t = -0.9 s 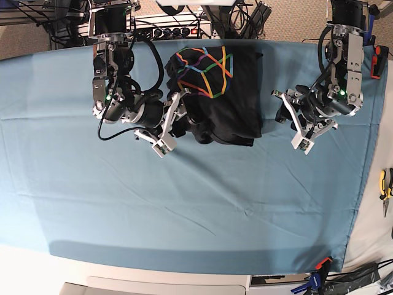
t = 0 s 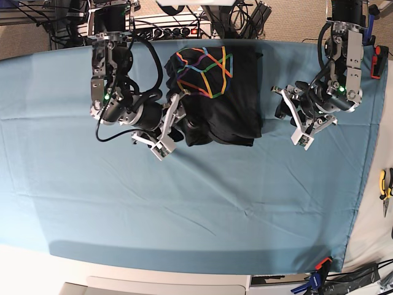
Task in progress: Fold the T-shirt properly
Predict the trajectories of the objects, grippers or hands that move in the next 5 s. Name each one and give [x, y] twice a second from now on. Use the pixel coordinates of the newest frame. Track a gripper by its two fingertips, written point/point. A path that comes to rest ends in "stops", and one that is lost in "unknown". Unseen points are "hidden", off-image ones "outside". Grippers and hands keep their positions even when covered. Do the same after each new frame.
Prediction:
black T-shirt with colorful line print: [218, 94] [214, 98] [209, 102] [206, 106] stops
robot's left gripper: [292, 123]/[279, 117] [293, 123]/[279, 117] [293, 123]/[279, 117] [293, 123]/[279, 117] [262, 122]/[262, 122] [223, 98]/[222, 98] [216, 91]/[216, 91] [217, 86]/[216, 86] [244, 90]/[244, 90] [299, 113]/[299, 113] [336, 56]/[336, 56]
robot's right gripper: [196, 117]/[182, 130] [184, 126]/[183, 127] [173, 146]/[171, 148] [154, 151]/[140, 156] [171, 146]/[171, 146] [175, 129]/[175, 129] [179, 150]/[179, 150] [174, 165]/[174, 165] [160, 167]/[160, 167] [116, 167]/[115, 167] [105, 59]/[105, 59]

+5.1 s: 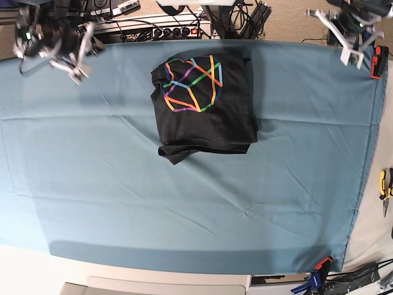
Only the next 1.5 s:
robot's left gripper: [332, 44]/[332, 44] outside outside [267, 5]/[266, 5]
robot's right gripper: [101, 44]/[100, 44] outside outside [125, 22]/[124, 22]

